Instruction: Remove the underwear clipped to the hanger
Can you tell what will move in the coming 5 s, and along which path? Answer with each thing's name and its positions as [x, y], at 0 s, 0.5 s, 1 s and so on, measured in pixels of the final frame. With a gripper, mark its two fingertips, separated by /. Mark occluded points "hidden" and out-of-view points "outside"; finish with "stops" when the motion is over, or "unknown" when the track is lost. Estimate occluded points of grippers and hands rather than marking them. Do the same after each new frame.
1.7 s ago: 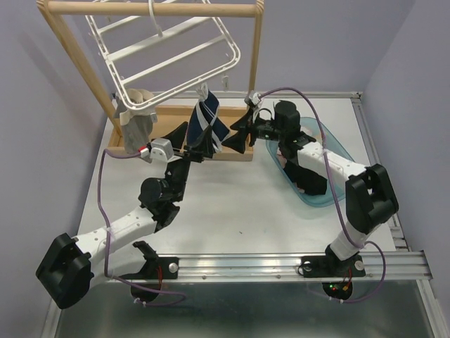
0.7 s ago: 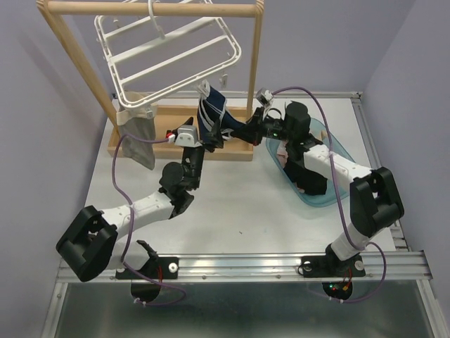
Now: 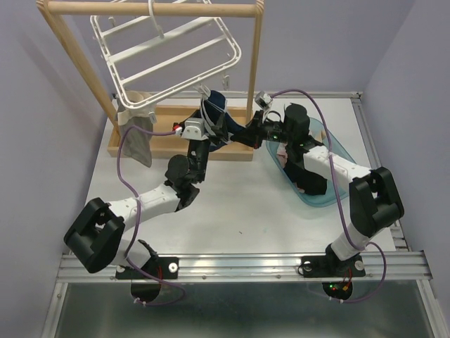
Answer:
navy underwear with white trim: [219, 123] [219, 123] [219, 124] [219, 125] [218, 125] [218, 125] [218, 126] [217, 127] [217, 129] [225, 141] [230, 152]
robot's left gripper: [198, 109]/[223, 111] [191, 109]/[214, 111] [201, 100]/[223, 102] [203, 87]/[223, 87] [203, 81]/[220, 81] [204, 79]/[220, 79] [208, 81]/[224, 82] [201, 78]/[217, 80] [202, 78]/[214, 80] [203, 78]/[211, 79] [171, 84]/[195, 85]

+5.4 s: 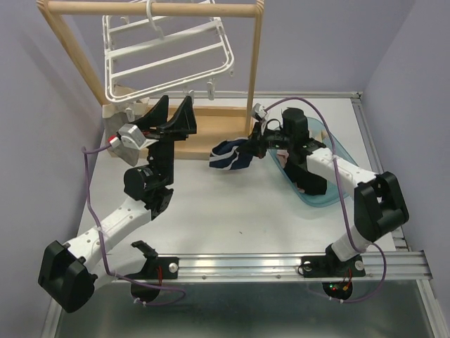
navy underwear with white trim: [231, 154] [242, 164] [269, 154] [305, 141] [320, 144] [336, 156] stops
grey underwear with beige waistband: [123, 124] [115, 113] [115, 111] [117, 115] [121, 118] [118, 118] [122, 118] [121, 119] [122, 118] [133, 120] [154, 125]
robot's left gripper: [165, 94]/[186, 95] [169, 112]/[191, 110] [162, 127]/[186, 127] [153, 152]/[179, 157] [147, 160]/[174, 165] [134, 161]/[162, 164] [119, 154]/[148, 151] [92, 156]/[114, 143] [111, 141]/[130, 135] [136, 130]/[136, 130] [181, 137]/[181, 137]
robot's right gripper: [236, 149]/[236, 149] [246, 158]/[246, 158] [277, 141]/[277, 140] [324, 129]/[324, 129] [327, 138]/[343, 131] [314, 142]/[334, 127] [290, 164]/[299, 149] stops

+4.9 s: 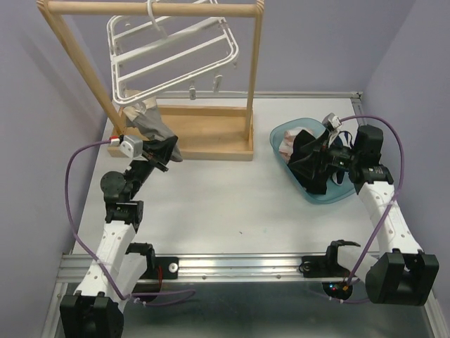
grey underwear with beige waistband: [150, 125] [177, 129] [201, 120] [209, 119] [203, 117] [187, 123] [181, 126] [179, 127] [175, 132] stops
white plastic clip hanger: [168, 45] [161, 44] stops
robot's left gripper: [175, 135]/[175, 135] [212, 135]/[212, 135] [221, 129]/[221, 129] [227, 127]/[227, 127] [214, 121]/[234, 135] [183, 123]/[208, 135] [200, 138]/[219, 150] [202, 143]/[220, 157] [175, 147]/[196, 160] [142, 130]/[169, 132] [155, 119]/[180, 124]
robot's right gripper: [289, 164]/[299, 149] [288, 166]/[297, 150] [288, 168]/[296, 151] [288, 168]/[296, 151] [287, 169]/[295, 152] [261, 150]/[267, 126] [215, 139]/[226, 115] [204, 130]/[219, 111] [194, 132]/[209, 113] [196, 142]/[208, 120] [195, 157]/[205, 135]

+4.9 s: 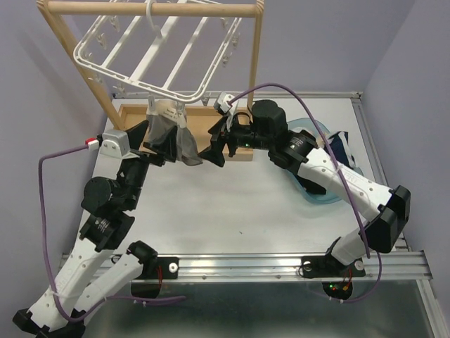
grey underwear with beige waistband: [172, 132] [173, 131] [173, 132] [172, 132] [149, 134] [167, 138] [156, 135] [158, 134] [163, 134] [172, 142] [192, 145]
robot's left gripper: [149, 120]/[176, 125] [172, 114]/[194, 117] [167, 105]/[187, 104] [174, 100]/[184, 99] [176, 98]/[187, 99] [166, 108]/[190, 113] [145, 130]/[171, 134] [132, 138]/[157, 135] [136, 129]/[158, 127] [165, 131]/[165, 131] [197, 133]/[197, 133]
robot's right gripper: [197, 154]/[207, 132] [195, 159]/[205, 137] [203, 162]/[214, 138] [202, 162]/[214, 138] [203, 163]/[214, 139] [212, 178]/[219, 151] [220, 184]/[224, 157] [221, 191]/[223, 164] [221, 192]/[223, 165] [222, 193]/[222, 166] [214, 180]/[219, 154]

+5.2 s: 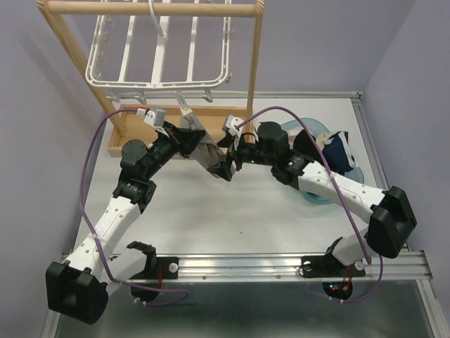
grey underwear with beige waistband: [202, 143] [203, 136] [210, 135] [215, 138] [220, 139] [219, 139] [225, 147] [241, 161] [240, 149] [268, 152] [285, 143]
robot's left gripper: [203, 130]/[203, 130] [203, 124]/[203, 124] [195, 120]/[205, 124] [180, 117]/[197, 124] [188, 105]/[205, 110] [183, 84]/[202, 86] [189, 76]/[198, 76] [185, 75]/[202, 75] [172, 91]/[194, 94] [161, 124]/[185, 129] [152, 146]/[177, 151]
robot's right gripper: [206, 169]/[215, 145] [210, 147]/[211, 146] [217, 139]/[217, 139] [226, 143]/[226, 143] [235, 137]/[235, 137] [232, 142]/[232, 141] [231, 142]/[232, 142] [232, 144]/[232, 144] [248, 139]/[249, 139] [267, 132]/[267, 132] [294, 125]/[294, 125]

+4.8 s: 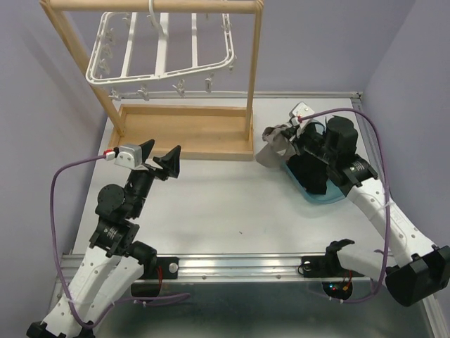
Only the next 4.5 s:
grey underwear with beige waistband: [276, 146] [298, 139] [309, 137] [311, 139] [311, 142] [312, 144] [316, 144] stops
robot's left gripper: [155, 139]/[179, 145] [149, 153]/[174, 158] [149, 155]/[174, 160] [148, 155]/[173, 160] [148, 155]/[174, 160] [148, 155]/[174, 160] [148, 155]/[173, 160] [134, 157]/[162, 158] [114, 161]/[142, 154] [104, 157]/[129, 146]
robot's right gripper: [282, 130]/[282, 130] [315, 118]/[315, 118] [331, 114]/[331, 114] [339, 128]/[339, 128] [312, 152]/[312, 152] [312, 162]/[316, 160] [320, 152]/[340, 137] [319, 150]/[342, 141] [331, 141]/[357, 142] [350, 132]/[376, 142]

